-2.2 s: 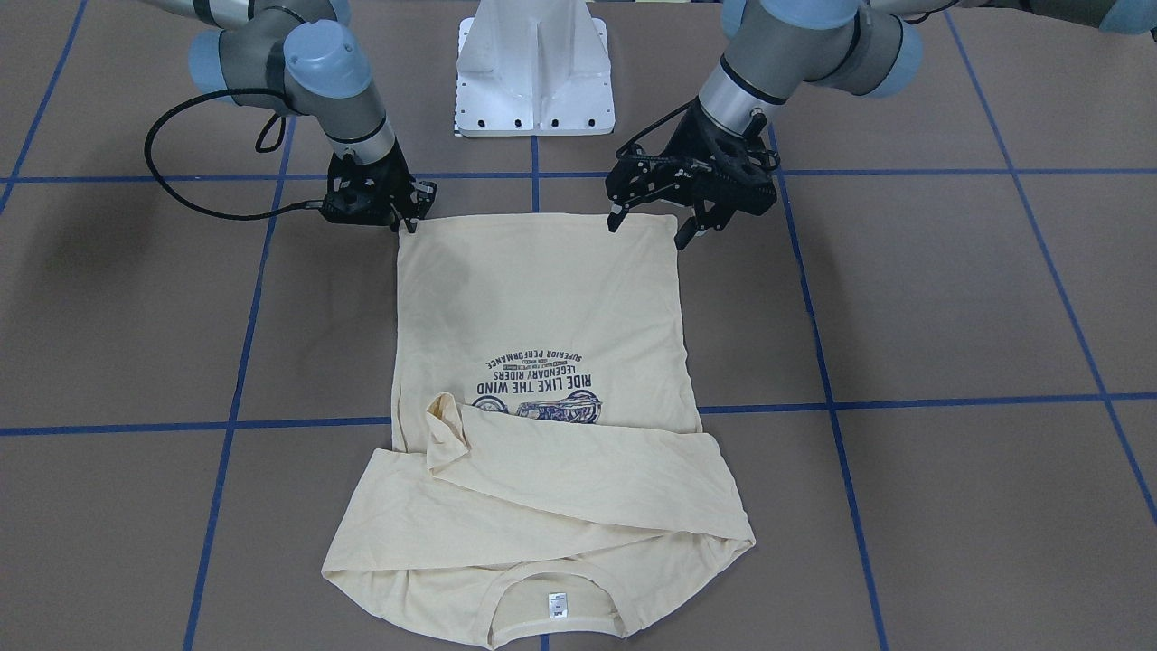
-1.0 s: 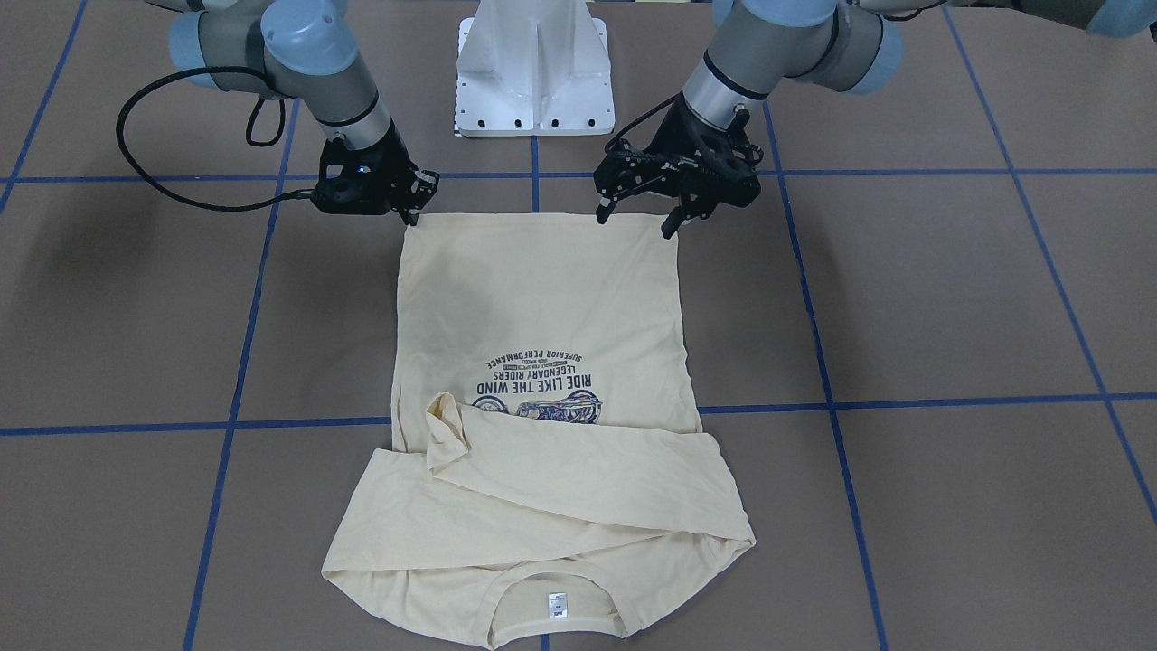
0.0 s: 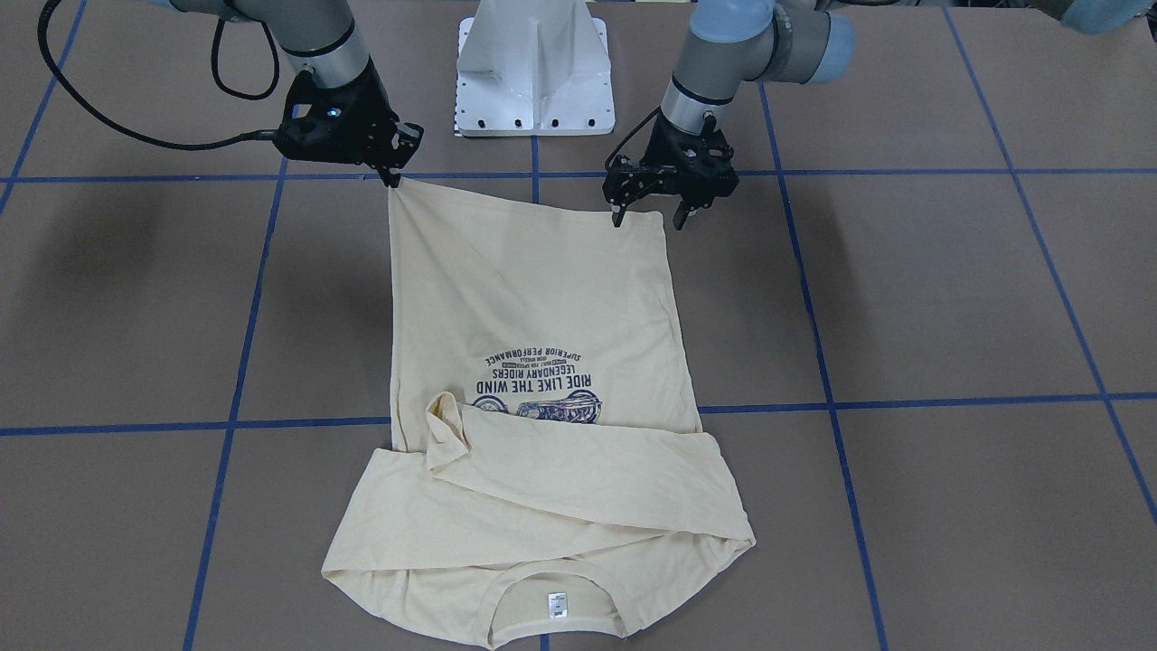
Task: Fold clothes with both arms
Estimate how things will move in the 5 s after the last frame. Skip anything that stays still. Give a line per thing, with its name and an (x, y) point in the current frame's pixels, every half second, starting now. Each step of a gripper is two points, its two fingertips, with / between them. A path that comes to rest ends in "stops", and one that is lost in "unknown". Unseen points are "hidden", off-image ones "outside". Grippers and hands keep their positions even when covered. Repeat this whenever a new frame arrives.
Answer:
robot's left gripper: (675, 228)/(619, 225) (677, 222)/(626, 221) (665, 217)/(622, 215) (661, 217)/(623, 216) (661, 219)/(623, 217) (662, 221)/(626, 220) (664, 223)/(629, 222) (665, 223)/(634, 223) (663, 223)/(635, 222) (651, 221)/(645, 221) (649, 213)/(648, 213)

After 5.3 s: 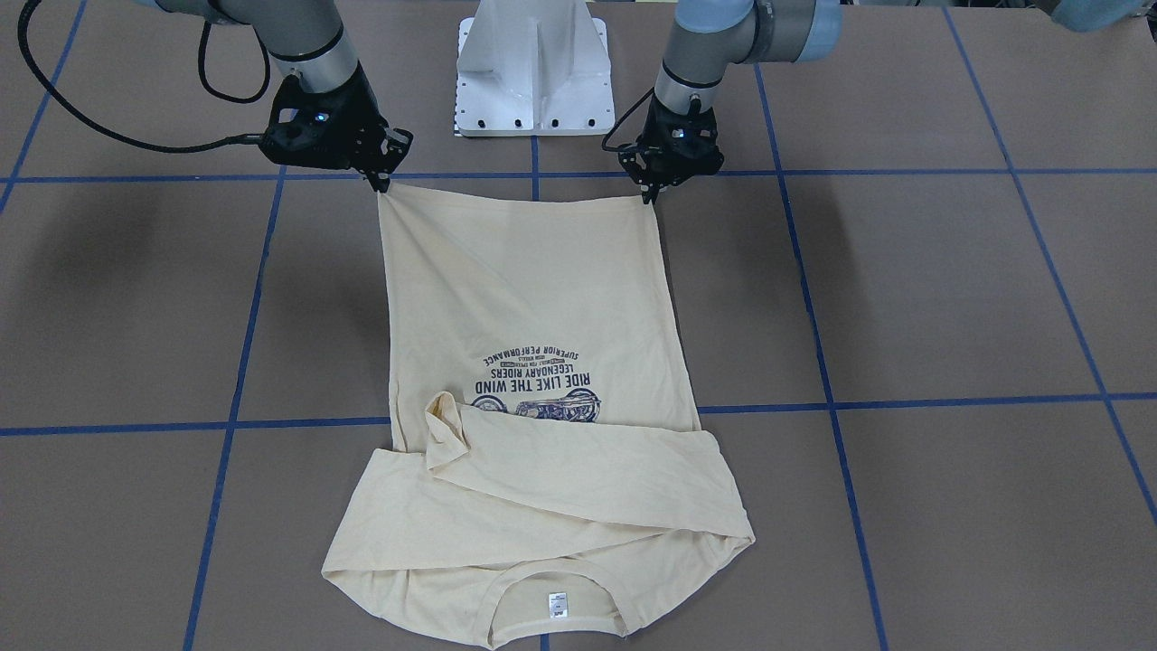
cream printed shirt: (537, 425) (537, 391) (537, 357) (537, 330) (537, 351) (537, 373) (537, 393) (537, 408) (539, 414) stops
robot's left gripper: (648, 194)/(647, 194) (681, 159)/(681, 159) (688, 137)/(687, 137) (673, 126)/(672, 126) (681, 151)/(680, 151) (727, 222)/(725, 221) (737, 304)/(735, 304) (763, 325)/(761, 325) (736, 382)/(735, 382) (727, 410)/(725, 410) (706, 418)/(704, 418)
robot's right gripper: (383, 188)/(383, 188) (382, 173)/(381, 173) (383, 143)/(382, 143) (388, 135)/(387, 135) (366, 176)/(365, 176) (347, 235)/(346, 235) (304, 300)/(303, 300) (311, 365)/(310, 365) (310, 385)/(310, 385) (331, 417)/(331, 417) (349, 460)/(348, 460)

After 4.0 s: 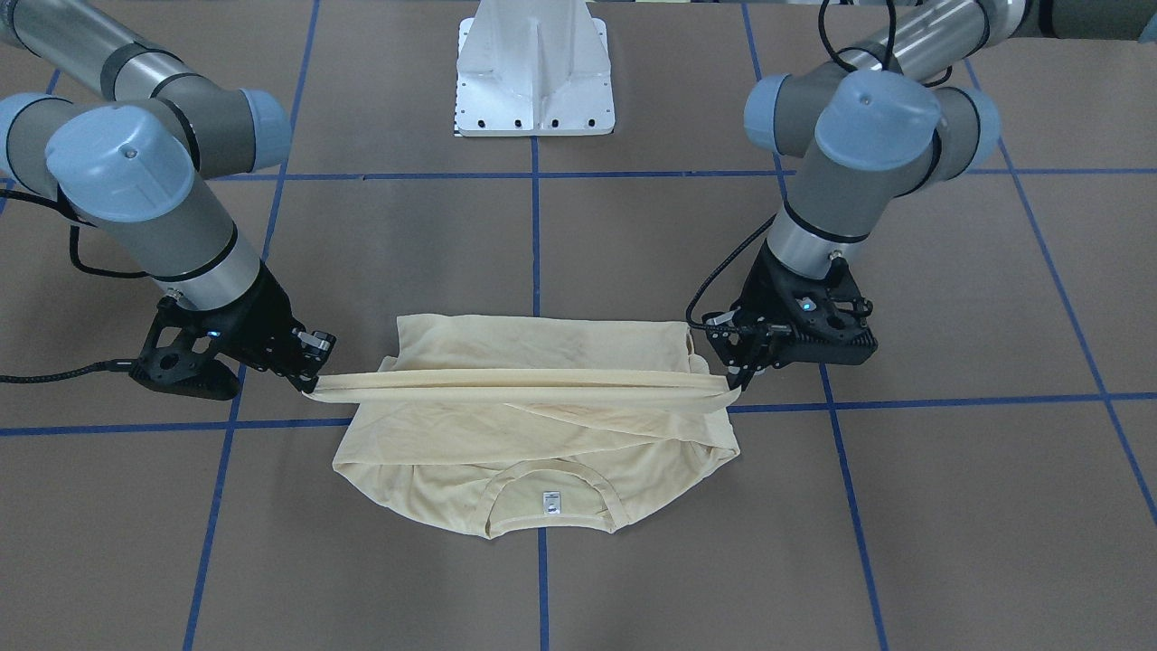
robot's left gripper: (736, 384)/(734, 384) (727, 410)/(725, 410) (705, 419)/(704, 419) (698, 452)/(696, 452) (700, 459)/(698, 458) (697, 459)/(692, 458) (736, 464)/(685, 460) (784, 437)/(715, 432) (793, 393)/(720, 385) (785, 378)/(711, 369) (783, 376)/(710, 367)
robot's right gripper: (311, 385)/(310, 385) (332, 419)/(332, 419) (350, 461)/(349, 461) (359, 478)/(358, 478) (365, 485)/(364, 485) (368, 486)/(366, 486) (384, 486)/(326, 482) (388, 413)/(321, 410) (427, 327)/(369, 321) (438, 314)/(381, 309) (440, 323)/(384, 318)

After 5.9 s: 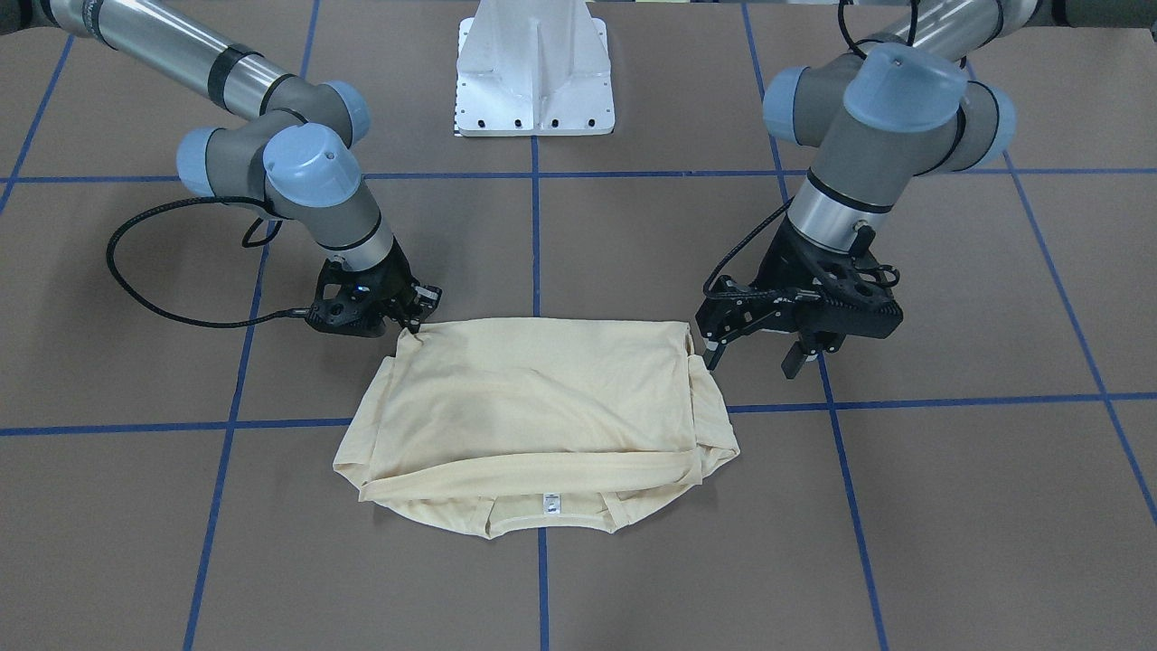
cream printed shirt: (539, 421) (540, 411) (544, 379) (550, 339) (554, 311) (559, 286) stops
robot's left gripper: (783, 376)/(711, 367) (782, 375)/(710, 366) (783, 374)/(710, 365) (787, 370)/(715, 361) (788, 369)/(716, 361) (764, 355)/(696, 345) (723, 317)/(665, 305) (713, 321)/(658, 311) (712, 337)/(657, 329) (704, 359)/(647, 347) (698, 366)/(640, 342)
robot's right gripper: (416, 329)/(411, 329) (425, 314)/(423, 314) (473, 245)/(471, 245) (523, 179)/(521, 179) (563, 141)/(561, 140) (575, 171)/(541, 168) (539, 243)/(483, 236) (523, 264)/(466, 256) (516, 273)/(458, 264) (514, 275)/(456, 267) (510, 280)/(451, 272)

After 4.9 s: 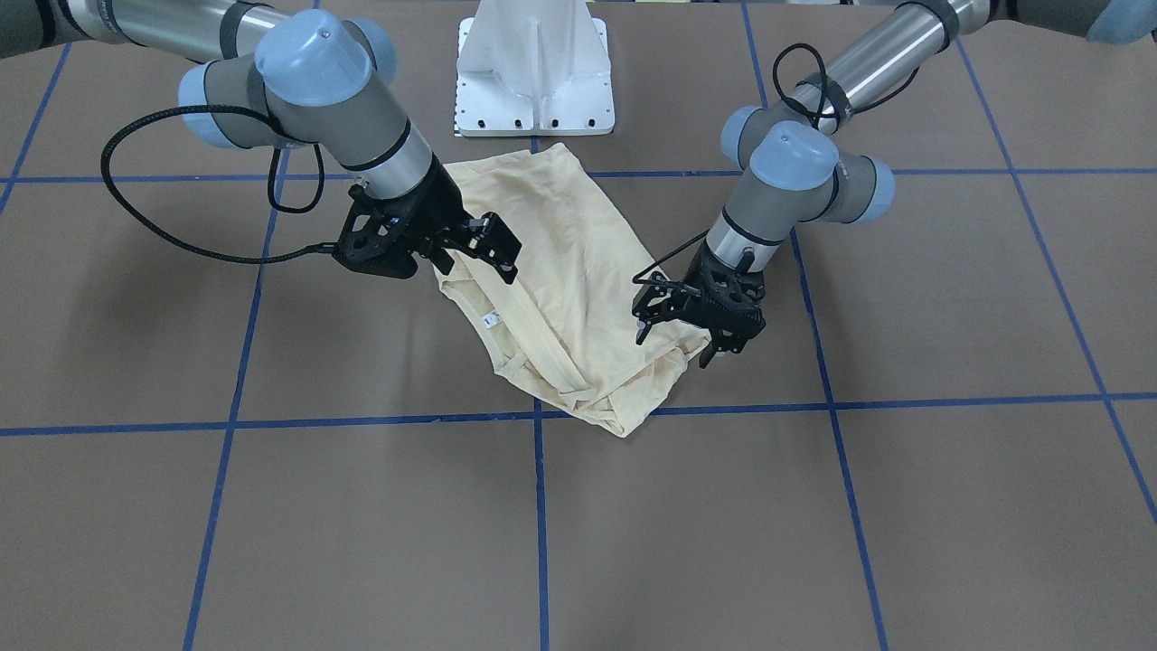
cream printed shirt: (559, 286) (559, 286) (559, 286) (559, 286) (559, 286) (561, 292) (566, 312) (569, 330) (572, 348) (575, 363) (575, 363)
robot's left gripper: (698, 365)/(640, 343) (698, 367)/(644, 345) (695, 365)/(644, 344) (687, 363)/(646, 346) (666, 357)/(664, 356) (669, 364)/(667, 363) (655, 407)/(653, 406) (634, 458)/(631, 457) (637, 479)/(632, 478) (678, 497)/(622, 483) (742, 464)/(672, 442)
robot's right gripper: (510, 279)/(452, 271) (508, 282)/(450, 274) (506, 285)/(449, 276) (506, 286)/(448, 277) (507, 285)/(449, 276) (505, 287)/(447, 277) (496, 291)/(439, 282) (481, 298)/(424, 287) (477, 300)/(420, 289) (477, 302)/(421, 290) (493, 298)/(430, 296)

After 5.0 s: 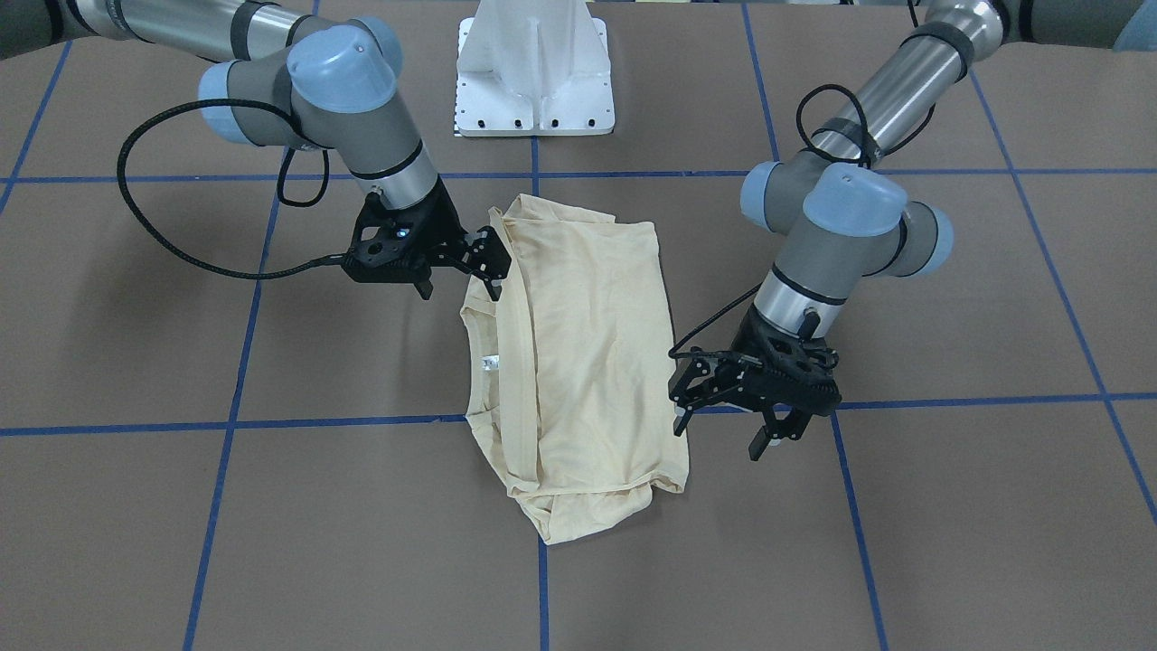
cream printed shirt: (575, 363) (575, 363) (575, 363) (575, 363) (575, 363) (575, 364) (574, 365) (572, 366) (571, 367) (571, 367) (552, 372)
robot's left gripper: (744, 461)/(675, 439) (795, 403)/(728, 378) (809, 395)/(743, 370) (807, 395)/(742, 371) (805, 399)/(741, 375) (801, 398)/(736, 375) (800, 398)/(736, 374) (802, 399)/(738, 377) (802, 402)/(738, 380) stops
robot's right gripper: (494, 297)/(431, 296) (508, 276)/(444, 282) (528, 272)/(469, 280) (521, 277)/(463, 285) (502, 282)/(445, 290) (464, 287)/(404, 296) (454, 290)/(393, 299) (491, 330)/(427, 341) (509, 384)/(444, 396) (488, 396)/(424, 408) (449, 407)/(384, 421)

